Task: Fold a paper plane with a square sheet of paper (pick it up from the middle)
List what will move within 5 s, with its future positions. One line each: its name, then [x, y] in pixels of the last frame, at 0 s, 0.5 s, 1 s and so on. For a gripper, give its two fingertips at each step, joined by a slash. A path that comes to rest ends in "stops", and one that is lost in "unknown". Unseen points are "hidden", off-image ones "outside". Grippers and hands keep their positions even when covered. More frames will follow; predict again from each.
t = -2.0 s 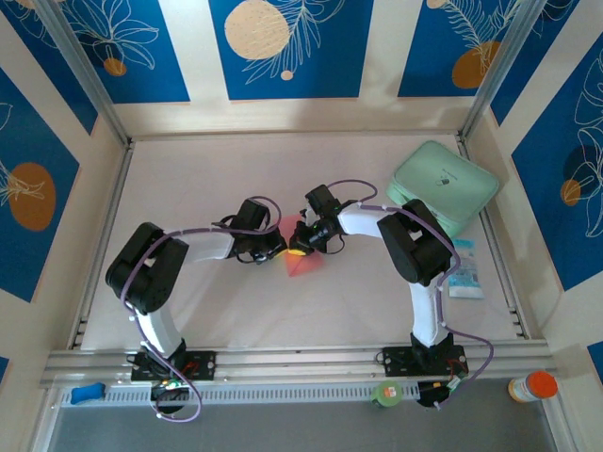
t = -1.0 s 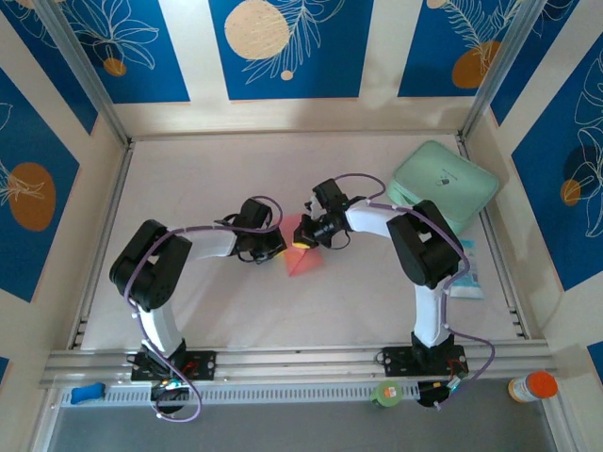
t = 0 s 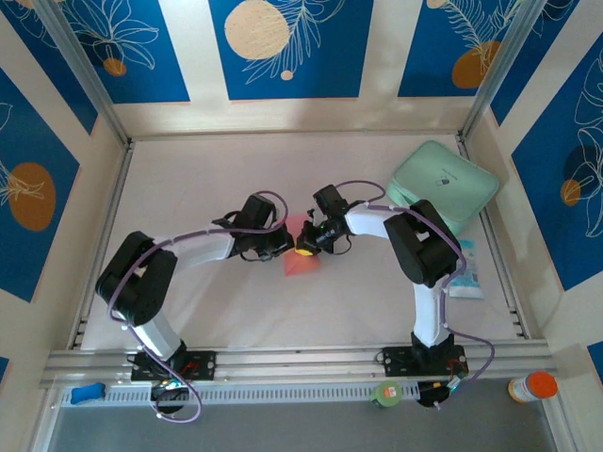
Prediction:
robot's left gripper: [293, 247]/[293, 247] [293, 262]/[294, 262] [291, 268]/[291, 268] [290, 269]/[290, 269] [290, 270]/[290, 269] [290, 270]/[290, 269] [288, 275]/[289, 275] [285, 271]/[286, 271] [290, 264]/[291, 264] stops

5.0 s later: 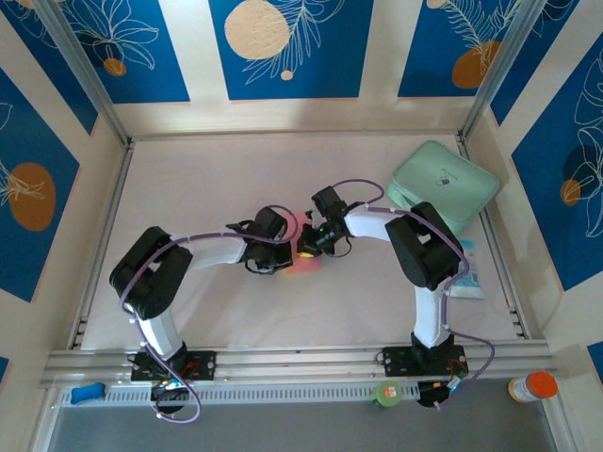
robot's left gripper: [289, 266]/[289, 266] [288, 266]/[288, 266] [289, 261]/[290, 261] [296, 256]/[296, 255] [296, 261]/[296, 261] [283, 275]/[283, 275] [286, 255]/[290, 254] [278, 253]/[290, 249] [292, 245]/[299, 242] [289, 247]/[292, 246] [286, 252]/[287, 251]
robot's right gripper: [301, 252]/[301, 252] [317, 234]/[317, 234] [318, 223]/[318, 223] [304, 250]/[304, 250] [302, 250]/[302, 250] [302, 250]/[302, 250] [303, 248]/[303, 248] [306, 234]/[314, 238] [312, 235]/[323, 242] [313, 236]/[323, 244] [307, 246]/[317, 252]

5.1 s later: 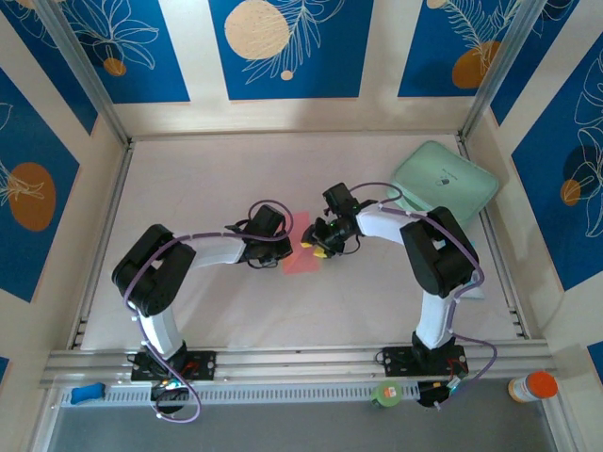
folded pink paper: [298, 243] [297, 243] [296, 242] [296, 242] [296, 231] [297, 200] [291, 200] [293, 201] [274, 206] [258, 211] [272, 228]
robot's left gripper: [286, 252]/[288, 251] [287, 251]/[288, 251] [287, 251]/[288, 251] [287, 251]/[288, 251] [264, 248]/[273, 240] [277, 228]/[291, 212] [293, 217]/[297, 210] [294, 214]/[295, 213] [277, 217]/[277, 217] [249, 221]/[250, 221] [275, 237]/[282, 239]
robot's right gripper: [306, 245]/[315, 251] [303, 244]/[310, 248] [300, 244]/[306, 248] [298, 249]/[300, 250] [300, 239]/[300, 239] [302, 205]/[302, 205] [301, 206]/[301, 206] [303, 206]/[305, 209] [336, 195]/[349, 207] [347, 199]/[363, 210] [367, 200]/[382, 213]

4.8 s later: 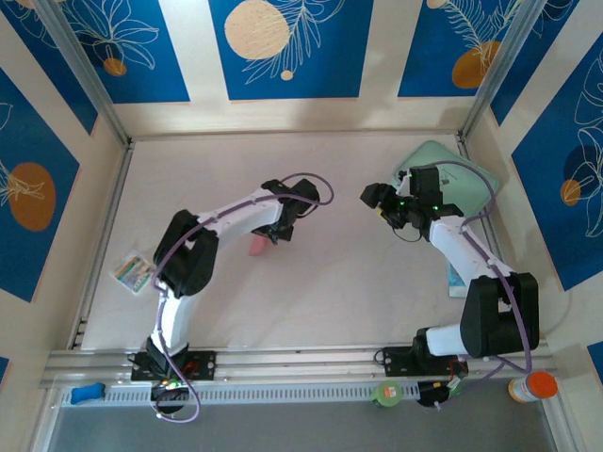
folded pink paper: [267, 225] [279, 233] [279, 233] [282, 234] [291, 240] [300, 244] stops
robot's left gripper: [266, 232]/[267, 232] [284, 240]/[303, 243] [239, 235]/[265, 224] [227, 242]/[252, 225] [236, 245]/[260, 228] [259, 258]/[280, 242] [277, 265]/[288, 257] [280, 268]/[289, 263] [283, 254]/[292, 249] [279, 252]/[290, 248] [283, 255]/[293, 251]
robot's right gripper: [363, 198]/[378, 210] [366, 203]/[380, 216] [304, 226]/[321, 233] [272, 235]/[286, 238] [293, 253]/[306, 251] [299, 241]/[311, 246] [303, 247]/[312, 251] stops

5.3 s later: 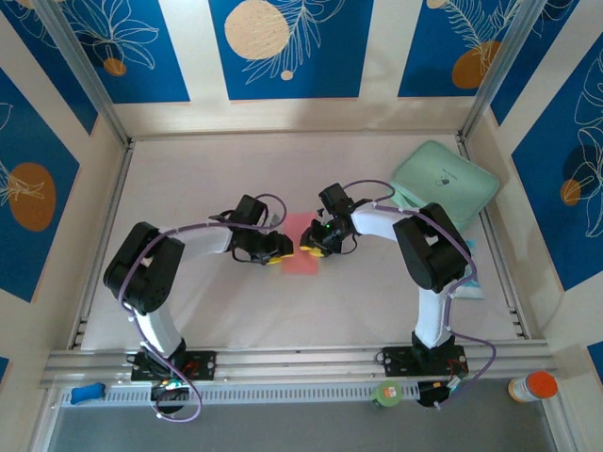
robot's left gripper: [283, 258]/[292, 254] [287, 250]/[292, 246] [287, 247]/[289, 246] [288, 245]/[288, 245] [287, 240]/[287, 240] [286, 240]/[286, 240] [283, 243]/[286, 241] [273, 233]/[282, 228] [279, 239]/[283, 237] stops
robot's right gripper: [304, 249]/[312, 252] [305, 248]/[312, 251] [309, 247]/[314, 249] [291, 237]/[308, 233] [289, 267]/[303, 248] [291, 257]/[298, 247] [293, 257]/[297, 251] [294, 261]/[294, 260] [290, 267]/[290, 267] [293, 261]/[293, 261] [295, 260]/[295, 260]

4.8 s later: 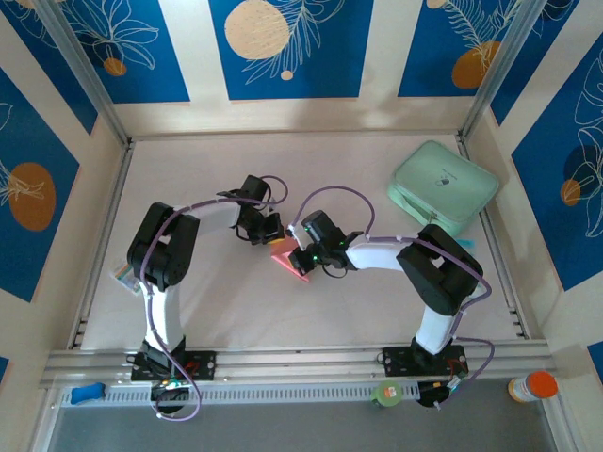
robot's left gripper: [281, 240]/[283, 240] [281, 240]/[283, 240] [281, 241]/[283, 240] [281, 241]/[283, 240] [281, 240]/[283, 240] [272, 233]/[276, 232] [277, 253]/[280, 250] [283, 254]/[285, 252] [282, 258]/[284, 256] stops
robot's right gripper: [294, 259]/[294, 259] [295, 262]/[295, 262] [294, 262]/[294, 262] [295, 262]/[295, 262] [295, 262]/[295, 262] [294, 261]/[294, 261] [294, 261]/[294, 261] [293, 261]/[293, 261] [293, 261]/[293, 261] [294, 260]/[294, 260] [297, 249]/[306, 247]

